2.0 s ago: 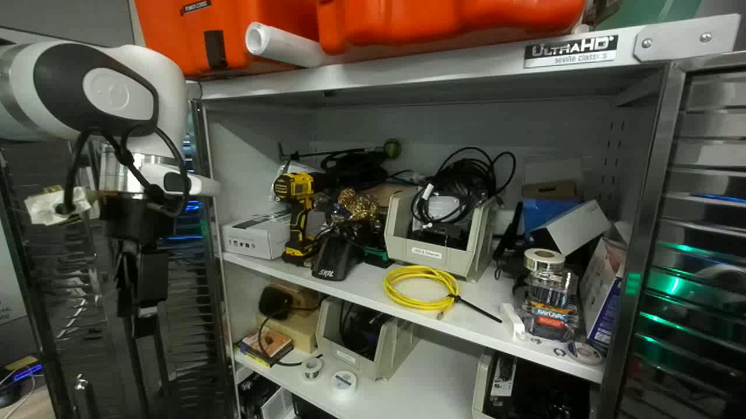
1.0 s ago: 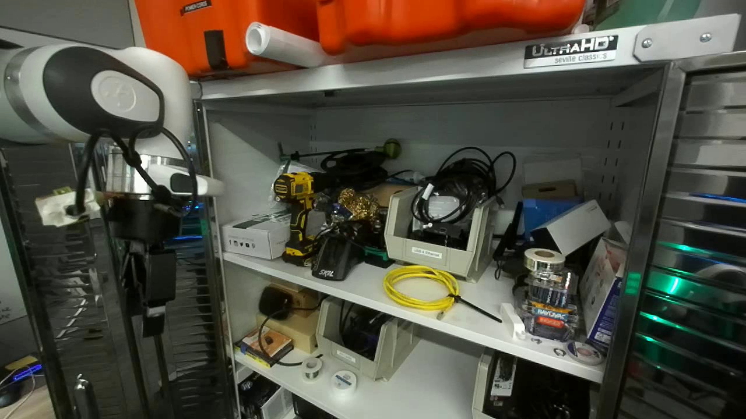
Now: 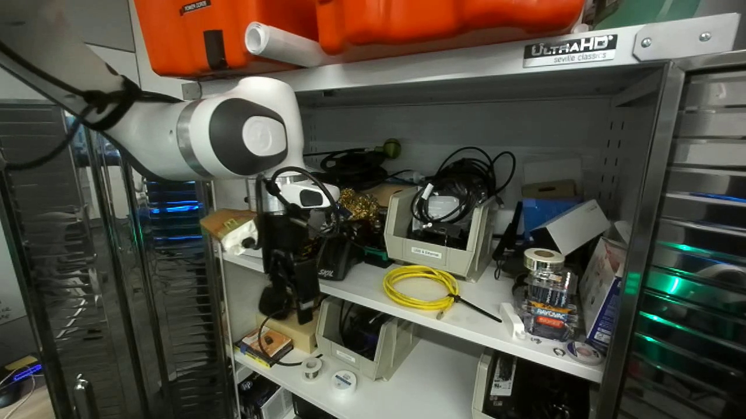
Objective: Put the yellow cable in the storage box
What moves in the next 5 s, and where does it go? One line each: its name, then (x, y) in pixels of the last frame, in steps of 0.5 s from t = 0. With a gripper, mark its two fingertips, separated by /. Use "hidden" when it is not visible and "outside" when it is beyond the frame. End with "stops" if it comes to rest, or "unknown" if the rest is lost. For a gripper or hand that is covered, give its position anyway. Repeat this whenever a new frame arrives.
gripper: (307, 320)/(283, 301) (367, 328)/(348, 301) (396, 319)/(385, 286) (411, 315)/(407, 279) (412, 298)/(411, 264) (398, 298)/(399, 267) (414, 285)/(412, 255) (399, 288)/(400, 260) (384, 298)/(387, 273) (388, 312)/(391, 285) (392, 320)/(395, 293)

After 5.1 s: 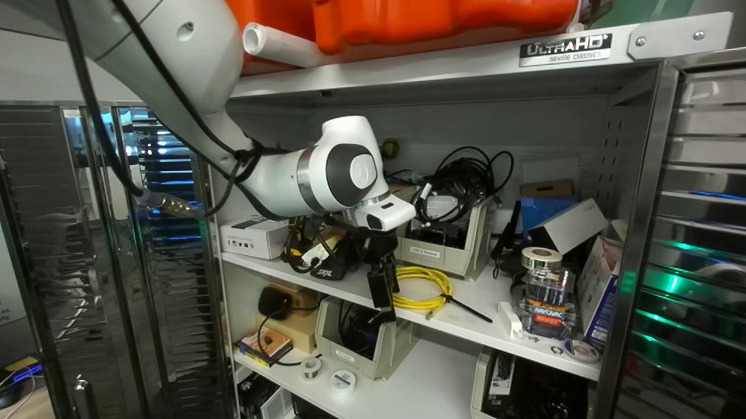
coiled yellow cable: (415, 289) (415, 289) (410, 287) (403, 286) (400, 283) (400, 262) (402, 226) (414, 204) (429, 199) stops
gripper: (393, 320)/(396, 293) (398, 317)/(399, 296) (401, 309)/(401, 303) (401, 308)/(401, 305) (401, 304)/(400, 301) (408, 271)/(406, 270) (404, 232)/(402, 231) (418, 214)/(416, 212) (430, 207)/(429, 205) stops

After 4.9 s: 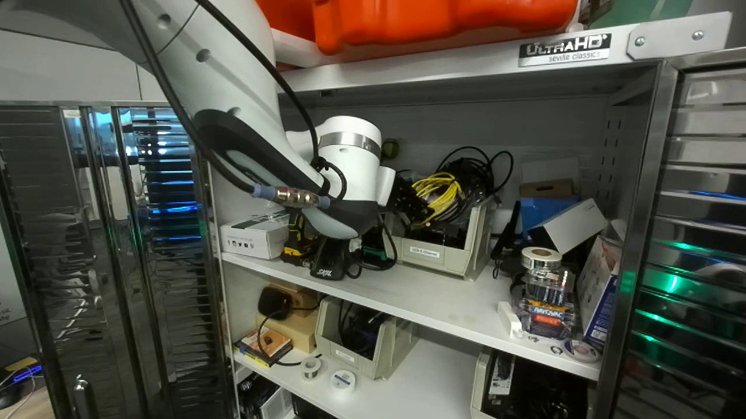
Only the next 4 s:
gripper: (431, 212)/(430, 210) (432, 217)/(429, 212) (432, 216)/(418, 198) (427, 217)/(408, 195) (400, 234)/(381, 210) (369, 282)/(353, 253) (296, 338)/(288, 303) (292, 302)/(288, 273) (296, 273)/(289, 248)

